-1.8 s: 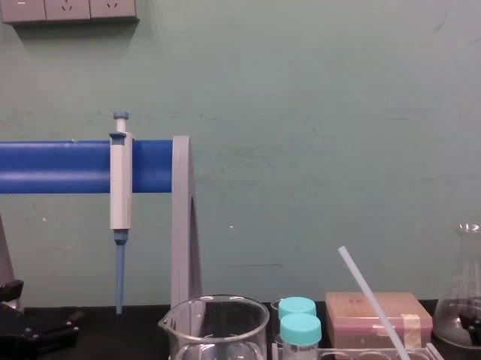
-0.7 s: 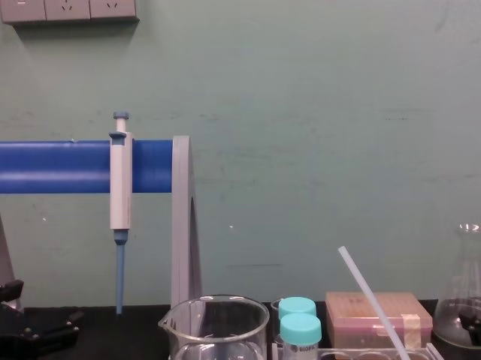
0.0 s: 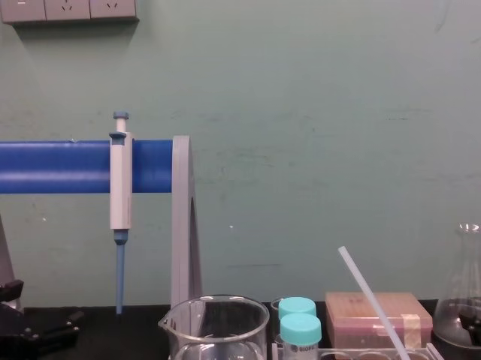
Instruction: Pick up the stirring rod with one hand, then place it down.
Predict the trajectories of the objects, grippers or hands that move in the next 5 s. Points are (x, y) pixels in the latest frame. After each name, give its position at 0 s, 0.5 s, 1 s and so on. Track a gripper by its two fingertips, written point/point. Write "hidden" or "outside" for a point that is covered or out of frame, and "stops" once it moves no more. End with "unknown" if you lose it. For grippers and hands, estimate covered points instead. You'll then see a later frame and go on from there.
right black gripper: (461, 319)/(479, 301) (461, 319)/(479, 301) (462, 319)/(479, 301) (421, 303)/(449, 279) (381, 288)/(418, 257) (344, 276)/(389, 242) (332, 280)/(375, 257) (332, 286)/(374, 268) (335, 286)/(371, 269) (342, 281)/(363, 270) (352, 279)/(361, 273)

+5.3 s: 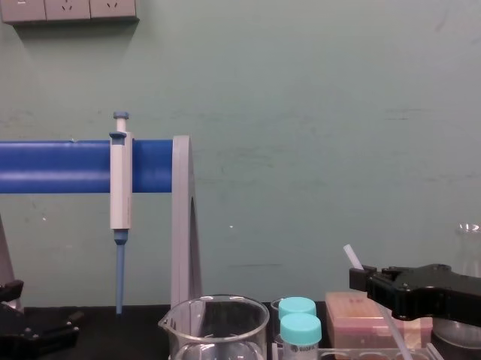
white translucent stirring rod: (395, 333) (392, 294) (389, 220) (402, 196) (408, 214) (407, 211) stops
right black gripper: (353, 279)/(362, 274) (355, 234)/(365, 228) (357, 151)/(369, 146) (381, 129)/(398, 121) (386, 146)/(402, 139) stops

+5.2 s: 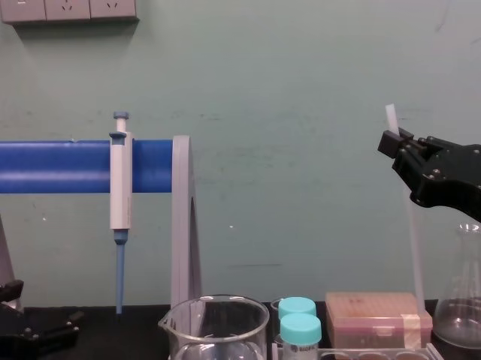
white translucent stirring rod: (407, 210) (407, 210) (407, 210) (407, 210) (403, 219) (399, 227) (397, 237) (401, 248) (406, 259) (404, 279) (401, 300)
right black gripper: (384, 143)/(401, 136) (384, 143)/(401, 136) (384, 143)/(401, 136) (384, 143)/(401, 136) (379, 148)/(396, 141) (374, 153)/(391, 147) (371, 160)/(389, 154) (375, 171)/(392, 165) (379, 183)/(396, 177) (376, 205)/(392, 200) (371, 229)/(386, 224)

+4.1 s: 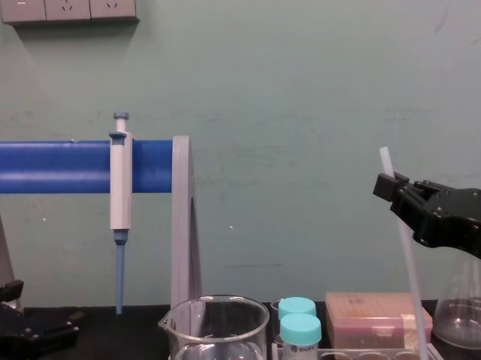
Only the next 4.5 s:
white translucent stirring rod: (407, 262) (404, 283) (400, 304) (398, 313) (397, 324) (394, 333) stops
right black gripper: (380, 186)/(397, 180) (375, 210)/(391, 204) (370, 234)/(384, 229) (368, 243)/(382, 238) (363, 242)/(379, 237) (354, 243)/(382, 235) (345, 245)/(390, 235) (358, 205)/(406, 197) (425, 205)/(479, 203) (445, 248)/(479, 245)

